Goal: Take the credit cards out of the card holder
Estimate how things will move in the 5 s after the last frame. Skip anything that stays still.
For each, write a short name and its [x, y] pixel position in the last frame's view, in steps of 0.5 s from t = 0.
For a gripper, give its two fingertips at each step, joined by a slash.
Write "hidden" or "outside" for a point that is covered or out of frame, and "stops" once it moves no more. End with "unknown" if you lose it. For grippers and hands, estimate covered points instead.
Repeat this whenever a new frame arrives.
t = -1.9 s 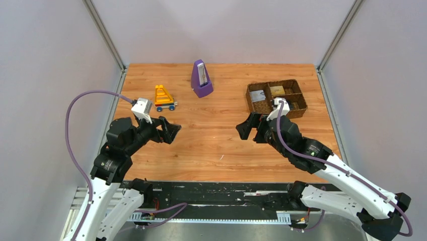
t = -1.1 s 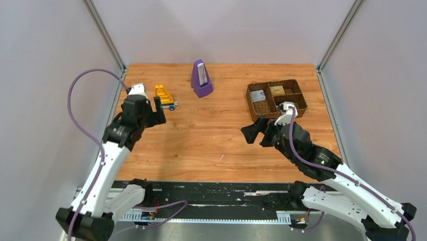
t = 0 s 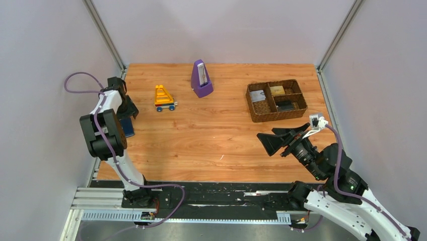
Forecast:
dark blue card holder: [125, 128] [126, 128] [131, 130] [150, 137] [170, 145] [189, 152] [193, 154] stops
robot's left gripper: [121, 125]/[133, 118] [120, 130]/[132, 124] [126, 130]/[137, 125] [146, 138]/[157, 134] [174, 148]/[186, 147] [189, 151]/[200, 151] [196, 152]/[207, 156] [198, 153]/[199, 153] [209, 149]/[209, 149] [181, 143]/[187, 143] [179, 148]/[185, 147]
robot's right gripper: [257, 134]/[272, 129] [258, 135]/[272, 129] [260, 136]/[273, 129] [261, 137]/[274, 131] [263, 137]/[276, 132] [257, 139]/[272, 136] [257, 139]/[271, 136] [261, 139]/[275, 137] [259, 140]/[273, 139] [246, 144]/[259, 144] [226, 151]/[235, 152]

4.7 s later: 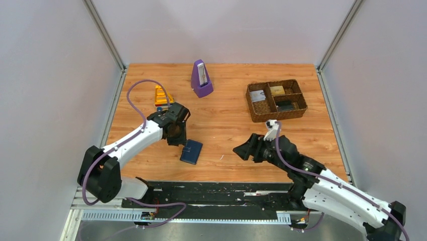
dark blue card holder: [191, 152] [197, 152] [203, 154] [211, 160] [218, 163] [228, 156] [233, 151] [228, 155] [224, 159] stops
robot's left gripper: [178, 144]/[184, 144] [182, 150]/[187, 149] [198, 153]/[200, 152] [206, 159]/[208, 159] [209, 161]/[211, 161] [198, 144]/[208, 143] [159, 131]/[178, 129] [152, 135]/[172, 133] [158, 138]/[177, 137] stops
robot's right gripper: [234, 149]/[245, 150] [223, 152]/[232, 153] [220, 153]/[229, 153] [221, 160]/[230, 162] [221, 160]/[225, 162] [230, 146]/[232, 146] [232, 144]/[234, 143] [215, 160]/[222, 157] [219, 158]/[227, 154] [224, 153]/[231, 150] [223, 155]/[228, 152]

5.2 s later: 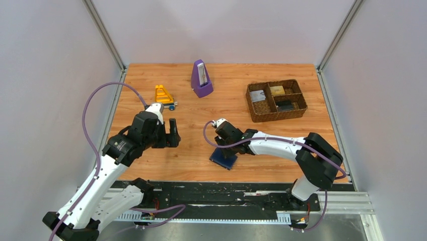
dark blue card holder: [223, 158] [220, 158] [220, 160] [220, 160] [220, 160] [220, 160] [220, 160] [220, 160] [219, 159] [217, 159] [214, 160]
robot's left gripper: [161, 138]/[179, 138] [170, 141]/[187, 141] [179, 150]/[195, 149] [180, 150]/[195, 149] [180, 150]/[195, 149] [180, 150]/[195, 149] [182, 151]/[196, 150] [183, 152]/[197, 150] [183, 153]/[197, 151] [186, 155]/[198, 153] [193, 158]/[204, 157]
robot's right gripper: [224, 153]/[227, 152] [222, 153]/[223, 153] [219, 156]/[224, 155] [217, 156]/[224, 154] [219, 156]/[226, 154] [222, 158]/[229, 157] [222, 158]/[228, 157] [221, 158]/[228, 156] [222, 156]/[224, 156] [221, 156]/[223, 156] [215, 158]/[216, 157]

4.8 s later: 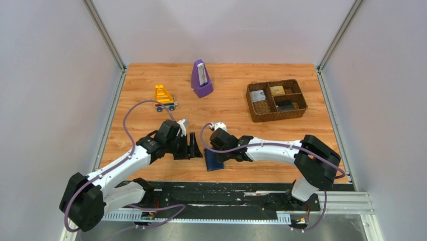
robot's left gripper: [191, 157]/[202, 156] [195, 160]/[204, 159] [199, 160]/[207, 159] [206, 159]/[209, 158] [202, 157]/[208, 156] [195, 154]/[208, 153] [197, 153]/[210, 152] [200, 152]/[213, 151] stops

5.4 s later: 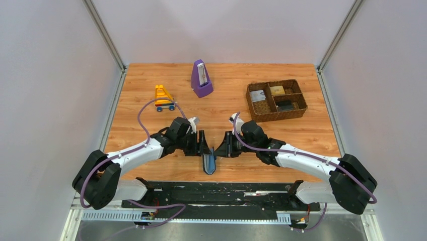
silver-white credit card: hidden hidden hidden hidden [206, 162] [204, 161] [203, 162] [199, 162] [196, 162] [201, 163] [205, 164]
robot's left gripper: [202, 154]/[211, 153] [201, 154]/[212, 153] [204, 154]/[211, 154] [205, 153]/[206, 153] [204, 153]/[205, 153] [203, 155]/[205, 154] [198, 156]/[202, 156] [187, 159]/[198, 157] [188, 159]/[193, 158] [195, 164]/[200, 162] [192, 157]/[198, 155]
robot's right gripper: [214, 153]/[215, 153] [214, 153]/[215, 153] [215, 153]/[216, 153] [225, 154]/[230, 154] [220, 150]/[225, 150] [215, 156]/[220, 157] [215, 160]/[220, 160] [213, 160]/[218, 160] [206, 159]/[210, 159] [206, 159]/[210, 159] [209, 161]/[213, 162]

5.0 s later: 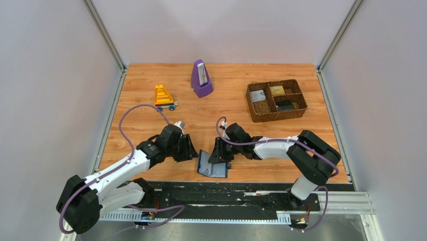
silver-white credit card: [205, 164] [205, 164] [204, 165] [203, 166] [204, 166] [205, 166] [205, 166] [210, 164] [217, 162] [217, 162] [215, 167]
robot's left gripper: [192, 157]/[198, 156] [203, 154]/[207, 153] [199, 164]/[200, 164] [198, 165]/[199, 165] [200, 165]/[200, 165] [198, 166]/[199, 166] [198, 166]/[199, 166] [198, 166]/[199, 166] [197, 166]/[200, 165] [200, 150]/[209, 150] [209, 153]/[214, 156]
robot's right gripper: [209, 161]/[213, 162] [209, 161]/[212, 162] [209, 161]/[212, 162] [209, 163]/[211, 163] [209, 162]/[211, 162] [209, 161]/[211, 162] [210, 162]/[211, 162] [214, 160]/[214, 160] [220, 159]/[221, 159] [220, 156]/[220, 156] [219, 162]/[219, 162]

